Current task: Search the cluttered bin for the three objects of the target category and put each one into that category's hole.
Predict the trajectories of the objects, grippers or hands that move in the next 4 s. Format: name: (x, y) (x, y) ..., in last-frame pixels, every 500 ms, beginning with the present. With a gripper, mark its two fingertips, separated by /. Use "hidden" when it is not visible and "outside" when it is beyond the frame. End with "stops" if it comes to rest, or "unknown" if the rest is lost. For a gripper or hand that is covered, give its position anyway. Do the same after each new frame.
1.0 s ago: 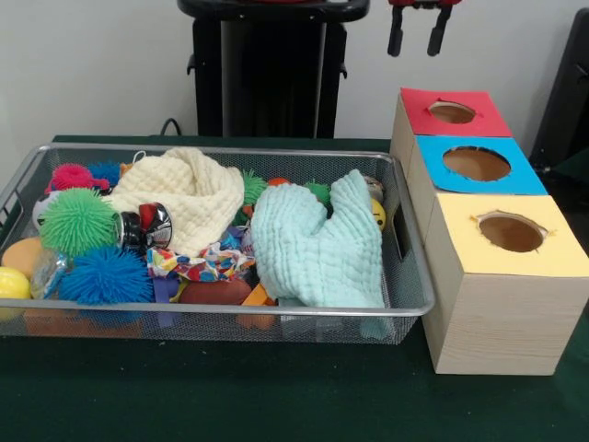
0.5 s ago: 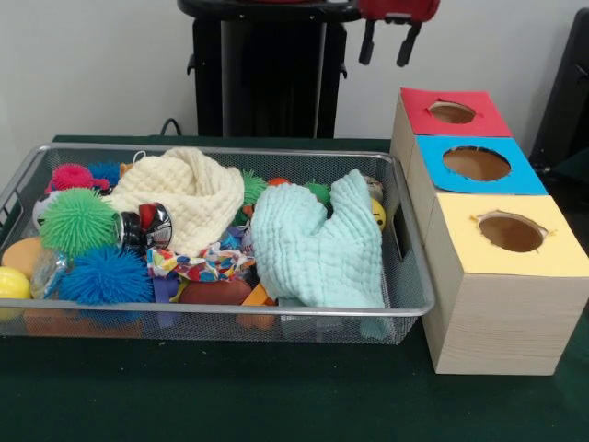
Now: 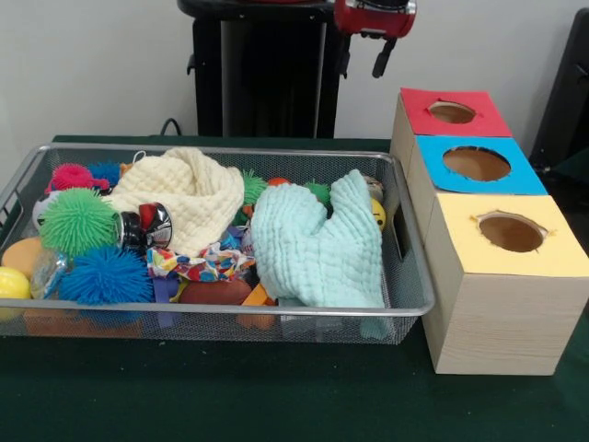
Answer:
gripper: (368, 75)/(342, 73) (360, 80)/(334, 78) (349, 100)/(321, 97) (341, 129)/(312, 126) (347, 155)/(318, 152) (364, 188)/(333, 186) (365, 221)/(334, 218) (362, 237)/(331, 235) (358, 240)/(328, 237)

